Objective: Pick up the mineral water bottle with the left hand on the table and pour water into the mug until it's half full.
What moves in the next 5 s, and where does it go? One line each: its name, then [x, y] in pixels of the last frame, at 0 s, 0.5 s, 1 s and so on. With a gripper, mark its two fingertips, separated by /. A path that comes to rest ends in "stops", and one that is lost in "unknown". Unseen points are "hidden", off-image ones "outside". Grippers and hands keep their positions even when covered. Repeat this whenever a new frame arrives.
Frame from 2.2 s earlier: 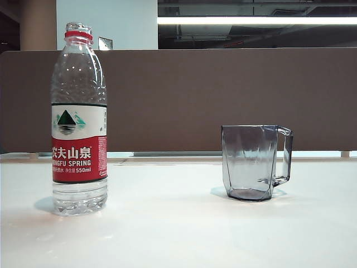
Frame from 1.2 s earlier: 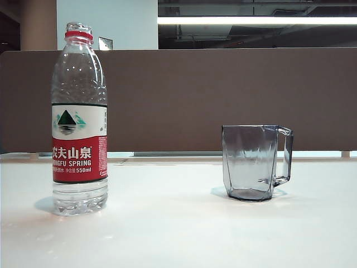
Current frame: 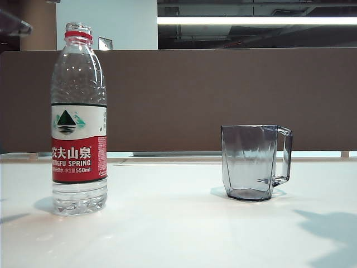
robot's left gripper: [28, 32]/[55, 1] [58, 77]/[86, 57] [79, 97]/[103, 81] [73, 105]/[98, 90] [83, 111]/[108, 96] [84, 106]/[108, 90] [89, 106]/[114, 89] [91, 110]/[117, 97] [88, 120]/[116, 109] [90, 119]/[118, 107] [97, 117]/[109, 112]

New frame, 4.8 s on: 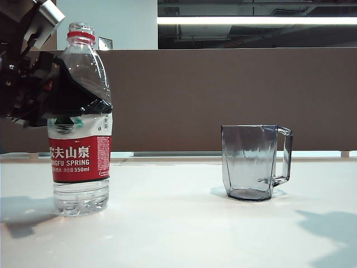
clear water bottle with red and white label: [80, 123] [80, 123] [86, 106] [121, 111] [158, 116] [170, 120] [182, 113] [187, 109] [187, 112] [183, 112] [181, 111]
robot's left gripper: [96, 117]/[109, 112] [96, 117]/[108, 112] [94, 105]/[110, 102] [128, 108]/[144, 108] [173, 117]/[189, 122] [177, 114]/[191, 124] [186, 110]/[198, 123] [195, 103]/[204, 118] [195, 106]/[201, 122] [191, 107]/[195, 125] [188, 106]/[190, 124]
robot's right gripper: outside outside [334, 12]/[334, 12] [333, 12]/[333, 12] [333, 11]/[333, 11] [333, 11]/[333, 11] [333, 11]/[333, 11] [333, 11]/[333, 11] [333, 11]/[333, 11] [333, 11]/[333, 11] [335, 16]/[335, 16]

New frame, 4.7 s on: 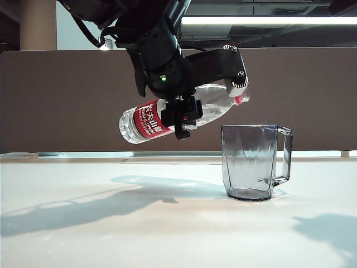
clear water bottle with red and white label: [182, 112] [179, 109] [177, 108] stops
robot's left gripper: [192, 107]/[194, 125] [187, 103]/[188, 121] [187, 102]/[185, 121] [186, 102]/[185, 121] [186, 102]/[185, 121] [186, 102]/[185, 121] [186, 102]/[185, 121] [186, 102]/[184, 121] [186, 102]/[184, 121] [185, 100]/[186, 118] [184, 100]/[188, 118]
robot's right gripper: [333, 11]/[333, 11] [338, 20]/[338, 20] stops

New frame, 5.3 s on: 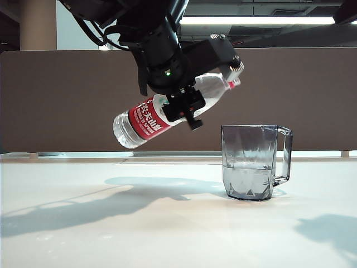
clear water bottle with red and white label: [175, 109] [171, 94] [139, 104] [122, 114] [109, 123] [99, 123] stops
robot's left gripper: [183, 101]/[190, 117] [180, 84]/[195, 92] [146, 100]/[163, 100] [129, 107]/[146, 106] [108, 117]/[127, 115] [103, 118]/[127, 115] [92, 114]/[134, 110] [79, 115]/[120, 113] [56, 95]/[82, 90] [51, 49]/[53, 48] [13, 26]/[15, 24]

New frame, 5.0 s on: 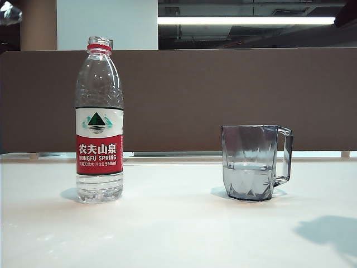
robot's left gripper: [15, 22]/[17, 21] outside outside outside outside outside outside outside stops
robot's right gripper: [338, 23]/[338, 23] [338, 23]/[338, 23] [338, 23]/[338, 23] [338, 23]/[338, 23] [338, 23]/[338, 23] [338, 23]/[338, 23] [338, 23]/[338, 23] [338, 23]/[338, 23] [338, 23]/[338, 23] [348, 41]/[348, 41] outside

